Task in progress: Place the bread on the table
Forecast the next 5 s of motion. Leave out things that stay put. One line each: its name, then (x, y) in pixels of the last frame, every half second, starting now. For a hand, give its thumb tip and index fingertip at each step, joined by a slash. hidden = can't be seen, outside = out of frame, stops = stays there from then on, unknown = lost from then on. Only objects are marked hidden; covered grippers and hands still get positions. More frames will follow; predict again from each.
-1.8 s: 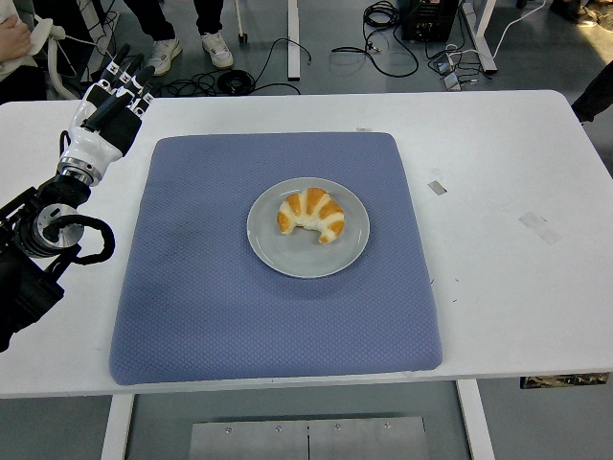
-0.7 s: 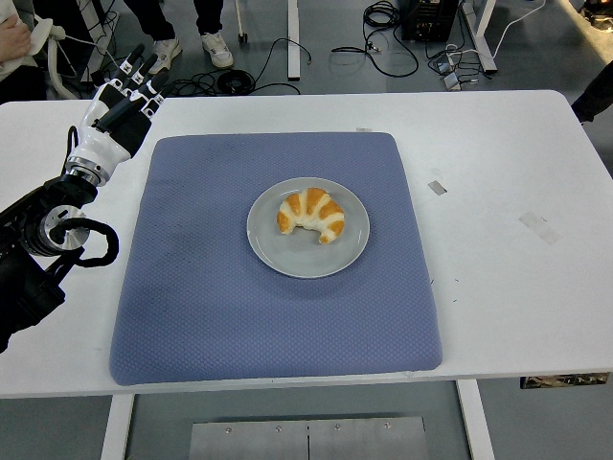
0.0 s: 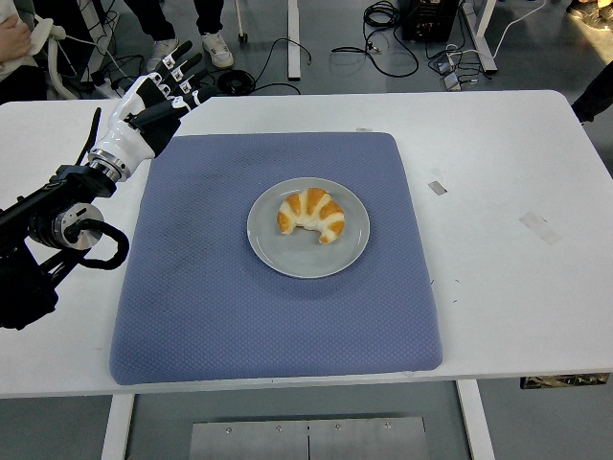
black and white robot hand: (215, 90)/(191, 43) (237, 110)/(221, 49) (260, 149)/(258, 79) (277, 190)/(289, 116) (295, 208)/(316, 129) (300, 218)/(327, 142) (300, 232)/(331, 159) (301, 240)/(333, 168) (308, 236)/(336, 181) (312, 233)/(337, 195) (310, 232)/(331, 202)

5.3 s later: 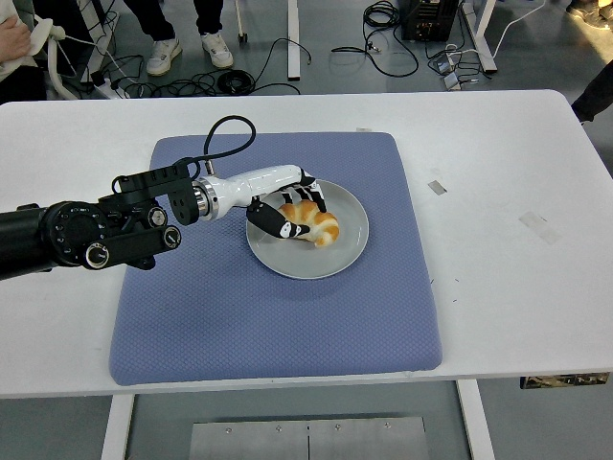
striped croissant bread: (307, 222) (289, 197) (263, 198) (249, 207) (238, 201) (239, 202) (239, 202) (239, 202) (239, 202) (239, 212) (238, 226)
black and white robot hand: (309, 230)/(325, 211) (290, 204)/(304, 187) (255, 193)/(269, 180) (224, 185)/(241, 179) (199, 181)/(218, 174) (186, 189)/(206, 168) (220, 209)/(242, 130) (218, 221)/(239, 143) (223, 226)/(242, 150) (227, 224)/(244, 177) (222, 211)/(240, 201)

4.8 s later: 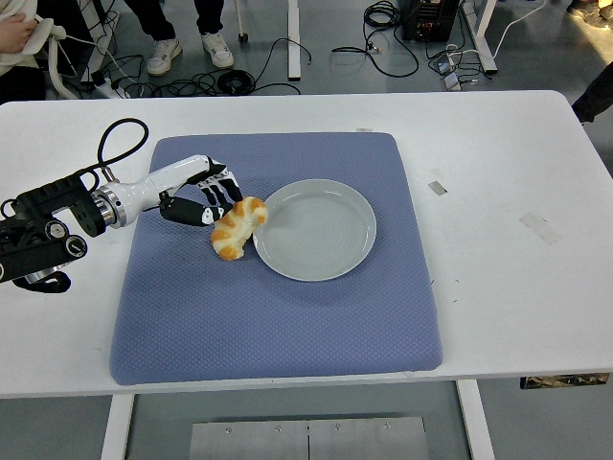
striped croissant bread: (238, 226) (239, 227) (239, 226) (239, 224) (239, 224) (239, 224) (239, 225) (239, 232) (234, 226) (219, 210) (207, 208)
black and white robot hand: (223, 212)/(240, 200) (220, 209)/(239, 202) (213, 203)/(232, 198) (208, 191)/(226, 165) (214, 199)/(228, 141) (214, 222)/(226, 165) (220, 234)/(230, 180) (233, 241)/(244, 197) (236, 234)/(248, 198) (220, 215)/(234, 182) (208, 213)/(224, 181)

